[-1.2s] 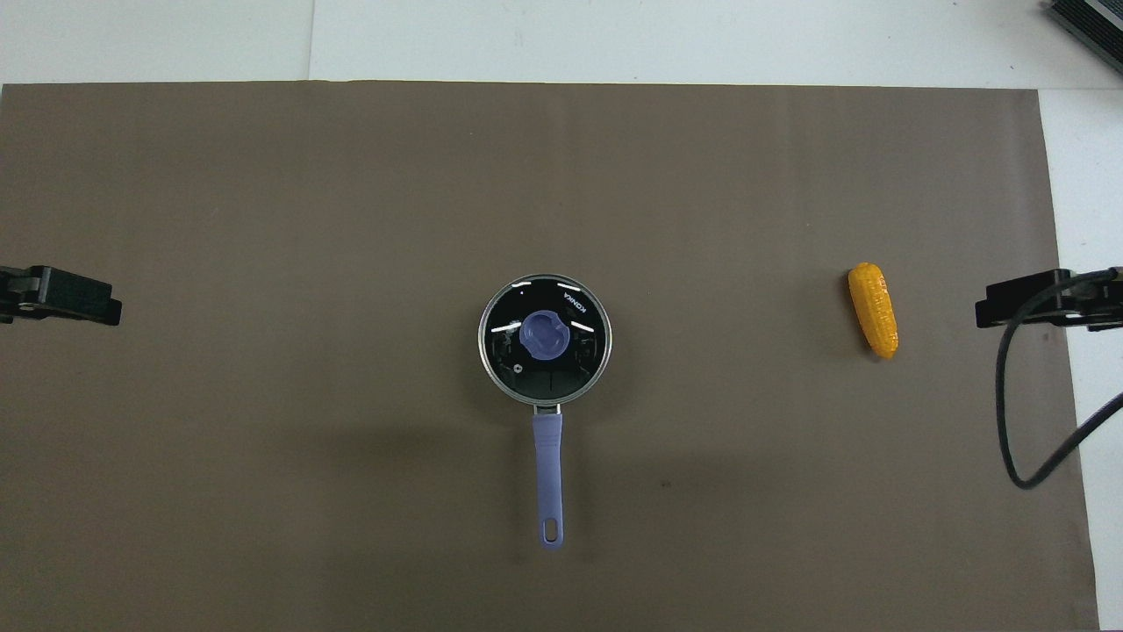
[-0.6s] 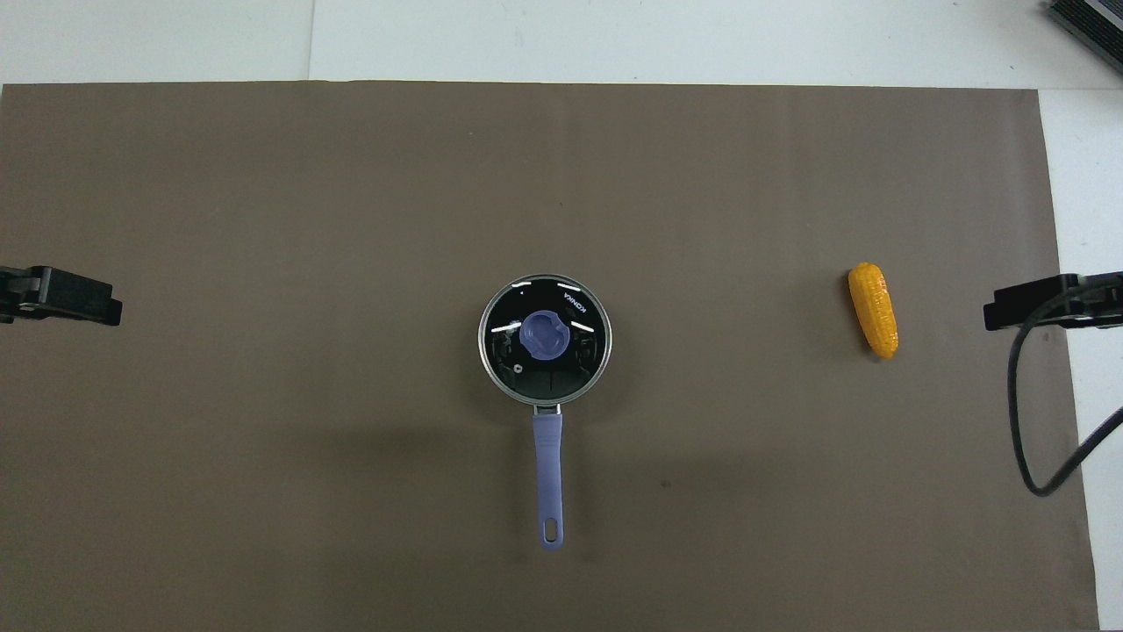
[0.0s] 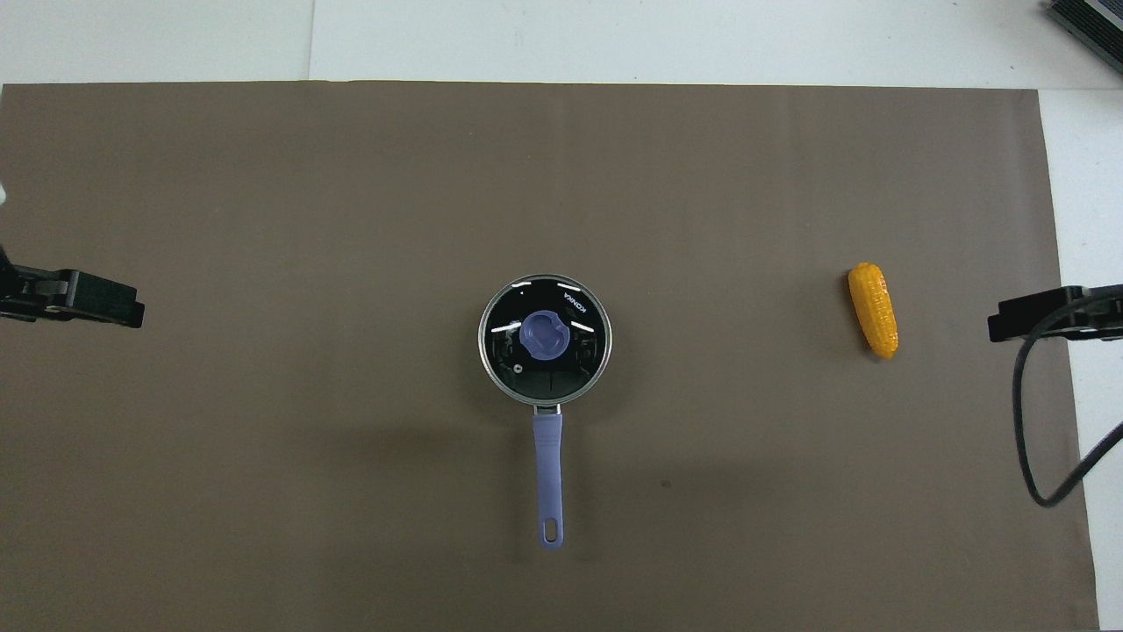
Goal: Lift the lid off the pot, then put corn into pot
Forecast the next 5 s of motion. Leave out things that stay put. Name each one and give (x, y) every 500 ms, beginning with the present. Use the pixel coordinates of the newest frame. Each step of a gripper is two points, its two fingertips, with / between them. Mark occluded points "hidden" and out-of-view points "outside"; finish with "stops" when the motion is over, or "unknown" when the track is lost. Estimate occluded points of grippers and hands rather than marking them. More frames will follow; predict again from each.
glass lid with blue knob: (544, 339) (544, 339) (544, 339) (544, 339) (544, 339) (544, 339) (544, 339) (557, 338) (533, 328) (478, 327) (420, 327)
yellow corn cob: (872, 309) (872, 309) (872, 309) (872, 309) (872, 309) (870, 309) (867, 309) (867, 309) (878, 279) (846, 269) (810, 262)
robot's left gripper: (129, 314)/(28, 310) (245, 319)/(156, 303) (393, 327)/(310, 316) (519, 328)/(447, 325) (560, 330)/(488, 332) (580, 340)/(511, 341) (568, 339)/(502, 339) (576, 343)/(531, 344) (539, 324)/(493, 326) (442, 310)/(395, 308) (376, 334)/(333, 328)
robot's right gripper: (1102, 325)/(998, 327) (1042, 320)/(952, 318) (976, 294)/(900, 294) (927, 271)/(864, 275) (903, 293)/(844, 302) (877, 300)/(855, 304) (873, 300)/(851, 304) (873, 299)/(851, 304) (886, 265)/(861, 270) (862, 252)/(834, 255) (762, 259)/(734, 259)

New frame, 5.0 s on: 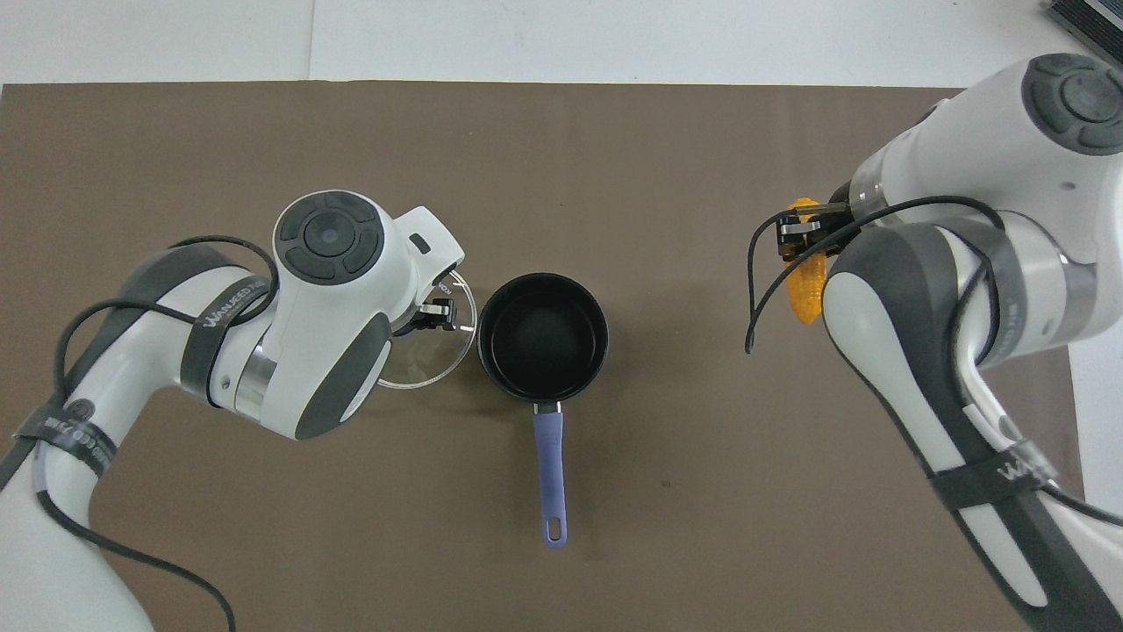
glass lid with blue knob: (416, 327) (296, 332) (265, 323) stops
yellow corn cob: (807, 262) (689, 278) (561, 302) (542, 339) stops
robot's left gripper: (368, 335)/(325, 329) (274, 328)/(232, 316) (279, 326)/(217, 307) (268, 299)/(199, 290) (183, 262)/(99, 260) (129, 271)/(34, 271) (81, 301)/outside stops
robot's right gripper: (754, 261)/(726, 260) (640, 274)/(612, 269) (561, 295)/(534, 290) (555, 326)/(530, 322) (559, 336)/(524, 332) (599, 303)/(530, 290) (759, 274)/(680, 257) (946, 272)/(856, 253) (1031, 276)/(931, 252) outside/(1071, 279) outside/(1041, 302)

